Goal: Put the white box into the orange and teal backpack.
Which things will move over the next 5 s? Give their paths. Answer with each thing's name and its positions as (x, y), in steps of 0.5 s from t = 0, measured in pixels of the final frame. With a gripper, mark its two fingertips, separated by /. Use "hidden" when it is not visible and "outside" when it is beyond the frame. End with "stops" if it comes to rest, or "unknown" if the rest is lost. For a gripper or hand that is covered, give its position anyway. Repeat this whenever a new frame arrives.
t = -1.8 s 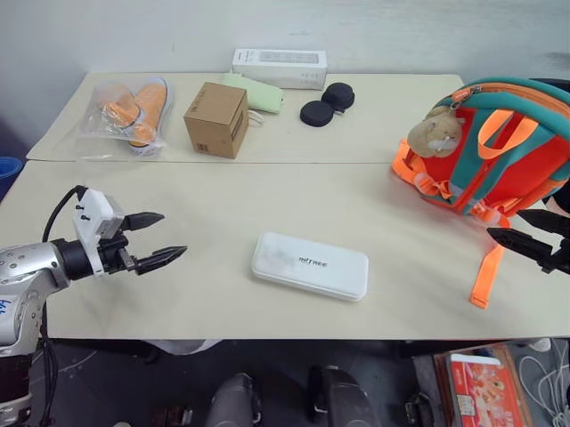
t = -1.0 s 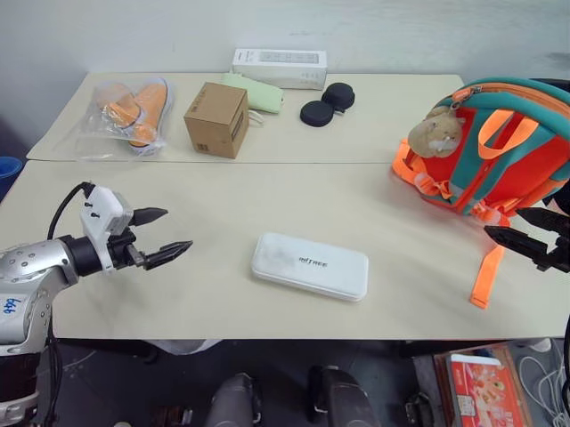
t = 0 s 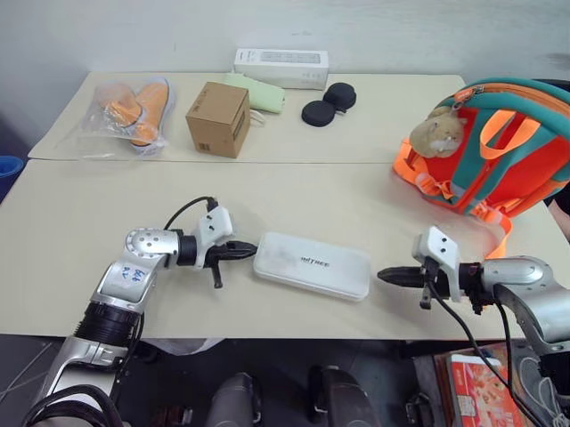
white flat box: (310, 266) (318, 268) (323, 269) (326, 267) (329, 266) (312, 247) (282, 191) (263, 157) (256, 147) (255, 144) (242, 137)
orange and teal backpack: (497, 147) (497, 147) (498, 148) (502, 152) (504, 156) (501, 153) (498, 151) (486, 142) (477, 133) (473, 129) (464, 136)
beige plush hamster keychain: (436, 134) (436, 134) (438, 135) (443, 138) (447, 140) (442, 138) (439, 137) (420, 116) (410, 100) (410, 96) (388, 118)
left gripper: (257, 250)/(256, 246) (253, 256)/(248, 248) (256, 258)/(250, 252) (280, 257)/(275, 258) (304, 260)/(299, 264) (284, 243)/(280, 247) (254, 195)/(251, 201) (237, 165)/(234, 172) (232, 156)/(229, 163) (231, 153)/(229, 160) (219, 145)/(217, 152)
right gripper: (377, 275)/(380, 273) (379, 275)/(383, 273) (382, 277)/(385, 276) (383, 280)/(386, 279) (384, 281)/(387, 279) (407, 277)/(411, 273) (461, 217)/(486, 209) (435, 174)/(458, 170) (408, 142)/(424, 142) (406, 131)/(418, 130) (395, 146)/(408, 142)

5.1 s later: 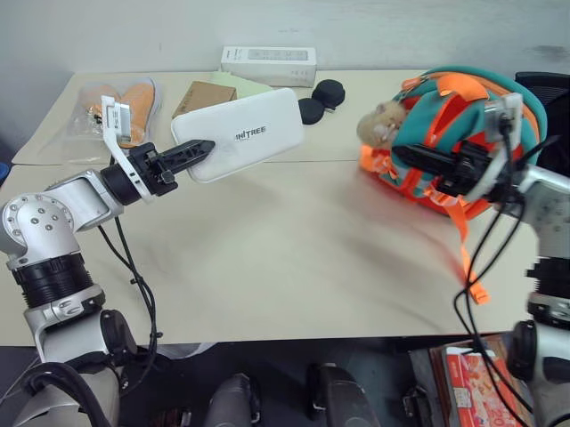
white flat box: (238, 135) (272, 113) (288, 132) (304, 154) (349, 160) (352, 156) (351, 153) (360, 165) hidden hidden hidden
orange and teal backpack: (461, 139) (431, 169) (421, 181) (428, 183) (448, 197) (450, 202) (452, 203) (453, 204) (445, 199) stops
beige plush hamster keychain: (381, 125) (363, 173) (360, 195) (374, 200) (379, 175) (376, 177) (379, 192) (379, 206) (368, 200) (362, 191) (339, 187)
left gripper: (216, 143)/(214, 149) (235, 125)/(231, 126) (247, 144)/(242, 131) (268, 163)/(262, 143) (317, 165)/(310, 142) (321, 161)/(316, 137) (322, 157)/(320, 134) (335, 168)/(333, 145) (392, 193)/(389, 171) (329, 181)/(333, 139) (320, 184)/(324, 141)
right gripper: (391, 150)/(404, 146) (411, 197)/(423, 188) (422, 209)/(434, 199) (419, 207)/(431, 197) (408, 212)/(421, 203) (408, 226)/(421, 216) (417, 235)/(430, 224) (423, 241)/(436, 229) (404, 234)/(418, 223) (401, 238)/(415, 227) (413, 240)/(426, 230)

